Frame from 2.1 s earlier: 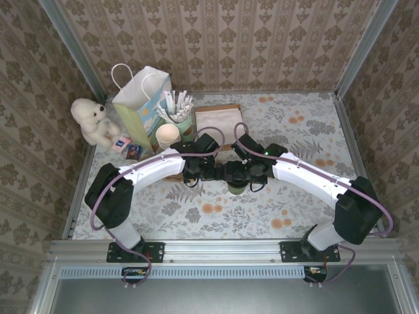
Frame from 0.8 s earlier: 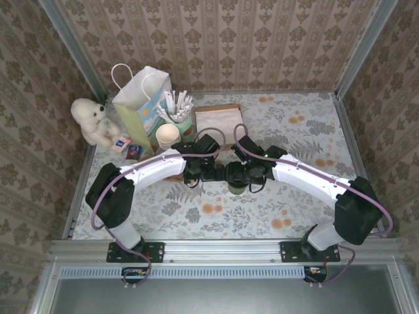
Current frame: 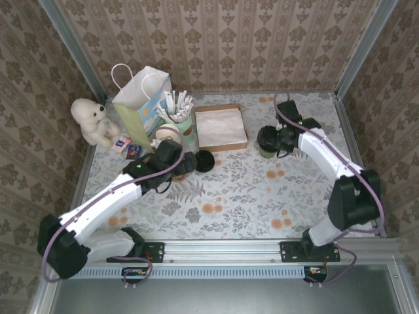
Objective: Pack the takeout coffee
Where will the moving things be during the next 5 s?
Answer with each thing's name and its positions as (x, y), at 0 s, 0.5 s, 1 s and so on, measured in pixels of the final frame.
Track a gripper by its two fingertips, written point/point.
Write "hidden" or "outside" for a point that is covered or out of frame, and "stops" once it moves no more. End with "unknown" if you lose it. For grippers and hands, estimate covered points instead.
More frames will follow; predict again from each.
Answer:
green coffee cup with black lid: (268, 146) (263, 136) (258, 126) (255, 120) stops
robot's left gripper: (167, 166)/(190, 160) (149, 164)/(173, 156) (149, 165)/(172, 157) (146, 170)/(168, 161) (148, 169)/(169, 159) (149, 170)/(170, 160) (146, 171)/(166, 159) (133, 153)/(150, 136) (122, 133)/(139, 115) (113, 122)/(127, 101) (121, 118)/(128, 107)
robot's right gripper: (261, 140)/(279, 146) (254, 116)/(270, 120) (250, 115)/(266, 119) (249, 112)/(267, 118) (248, 112)/(268, 118) (249, 111)/(269, 117) (251, 108)/(273, 114) (268, 126)/(290, 134) (273, 137)/(294, 142) (268, 136)/(288, 140) (212, 158)/(233, 154)

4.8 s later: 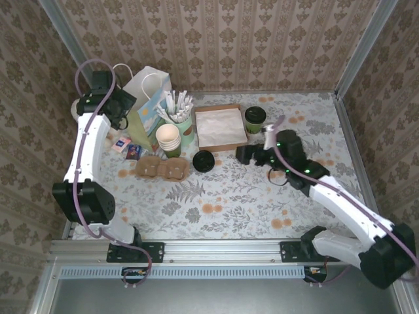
colourful paper bag: (143, 110) (143, 109) (140, 106) (136, 105) (126, 110) (118, 133) (122, 154) (152, 177) (171, 178) (190, 178) (202, 179)
brown cardboard cup carrier: (162, 168) (162, 168) (162, 168) (162, 168) (164, 171) (193, 179) (211, 179) (242, 169) (254, 171) (266, 172) (272, 173)
black plastic lids: (204, 161) hidden (204, 161) (204, 161) (204, 161) (217, 157) stops
robot's left gripper: (118, 119)/(128, 103) (123, 116)/(126, 112) (120, 104)/(120, 104) (108, 99)/(108, 99) (90, 105)/(90, 105) (84, 121)/(84, 121) (89, 147)/(89, 147) (117, 165)/(117, 165) (162, 162)/(162, 162) (171, 154)/(179, 147) (167, 128)/(190, 139)
robot's right gripper: (237, 149)/(257, 146) (181, 164)/(204, 161) (169, 166)/(192, 162) (155, 168)/(176, 166) (162, 174)/(177, 172) (191, 181)/(200, 178) (210, 181)/(218, 178) (239, 172)/(247, 170) (272, 167)/(281, 167) (270, 177)/(281, 178) (266, 178)/(276, 178)

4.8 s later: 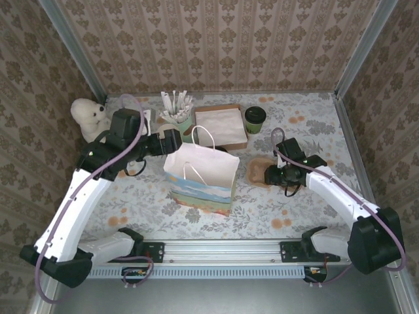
colourful paper bag: (202, 179) (202, 179) (204, 174) (205, 168) (200, 167) (201, 168) (202, 168) (203, 168) (204, 168) (211, 166) (217, 172)
brown cardboard cup carrier: (273, 173) (272, 171) (269, 171) (265, 172) (264, 176) (263, 179) (265, 179) (266, 179) (273, 176) (281, 160) (275, 131)
robot's left gripper: (153, 142)/(178, 138) (189, 130)/(200, 151) (196, 142)/(197, 146) (187, 142)/(187, 142) (175, 141)/(175, 141) (179, 142)/(179, 142) (177, 141)/(177, 141) (178, 144)/(178, 144) (179, 144)/(179, 144) (186, 146)/(186, 146) (196, 151)/(196, 152)
robot's right gripper: (268, 179)/(278, 179) (265, 177)/(275, 177) (263, 177)/(273, 177) (256, 179)/(266, 178) (257, 183)/(268, 180) (251, 181)/(267, 178) (253, 182)/(271, 179) (258, 182)/(272, 180) (268, 177)/(279, 177) (282, 163)/(293, 164) (273, 126)/(283, 128)

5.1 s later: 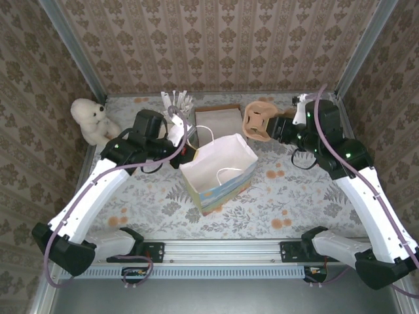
brown cardboard cup carrier: (273, 124) (244, 132) (230, 145) (226, 158) (225, 164) (224, 169) (222, 173) (221, 174) hidden hidden hidden
robot's left gripper: (197, 152)/(197, 152) (201, 151)/(201, 151) (202, 150)/(202, 150) (203, 146)/(203, 146) (205, 144)/(205, 145) (203, 140)/(203, 141) (208, 139)/(209, 140) (186, 143)/(196, 164) (204, 161)/(209, 186) (223, 171)/(224, 180) (225, 186)/(225, 186)
robot's right gripper: (269, 123)/(278, 125) (234, 131)/(241, 131) (220, 147)/(227, 146) (221, 160)/(229, 160) (224, 162)/(234, 160) (223, 167)/(233, 164) (221, 175)/(231, 171) (220, 177)/(230, 173) (221, 179)/(231, 176) (221, 179)/(231, 177) (217, 178)/(228, 177)

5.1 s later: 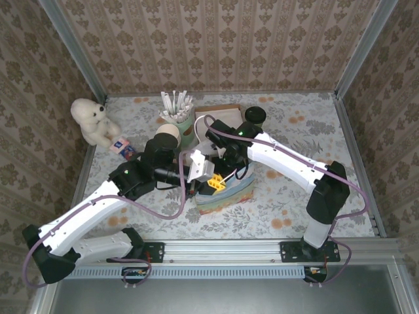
colourful paper bag: (222, 177) (221, 179) (221, 178) (219, 178) (219, 177) (219, 176) (219, 176) (221, 173) (221, 172) (219, 171) (216, 169)
robot's left gripper: (225, 187)/(225, 187) (228, 193)/(228, 193) (225, 187)/(225, 192) (180, 138)/(195, 161) (180, 121)/(198, 131) (195, 123)/(199, 126) (197, 123)/(197, 123) (197, 121)/(197, 121) (198, 119)/(198, 119) (199, 121)/(199, 121) (196, 119)/(196, 119)
robot's right gripper: (216, 179)/(227, 178) (215, 182)/(225, 181) (218, 185)/(228, 183) (217, 181)/(227, 179) (217, 182)/(227, 179) (217, 182)/(227, 179) (219, 186)/(228, 182) (222, 189)/(232, 185) (222, 194)/(232, 190) (219, 193)/(229, 189) (215, 190)/(228, 185)

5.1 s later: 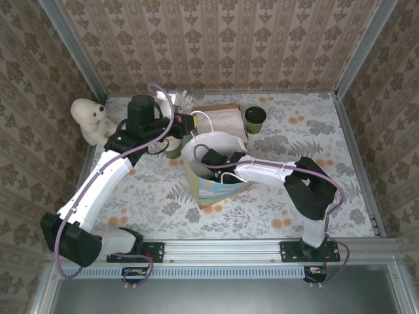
colourful paper bag: (215, 169) (217, 172) (219, 175) stops
robot's left gripper: (196, 119)/(196, 119) (197, 123)/(197, 123) (198, 124)/(199, 124) (201, 126)/(202, 126) stops
robot's right gripper: (215, 191)/(228, 186) (206, 191)/(226, 180) (205, 196)/(214, 179) (216, 190)/(216, 187) (223, 192)/(223, 191) (221, 191)/(221, 191) (223, 195)/(223, 194) (221, 193)/(221, 193) (223, 198)/(223, 197) (222, 199)/(222, 191) (220, 200)/(220, 189)

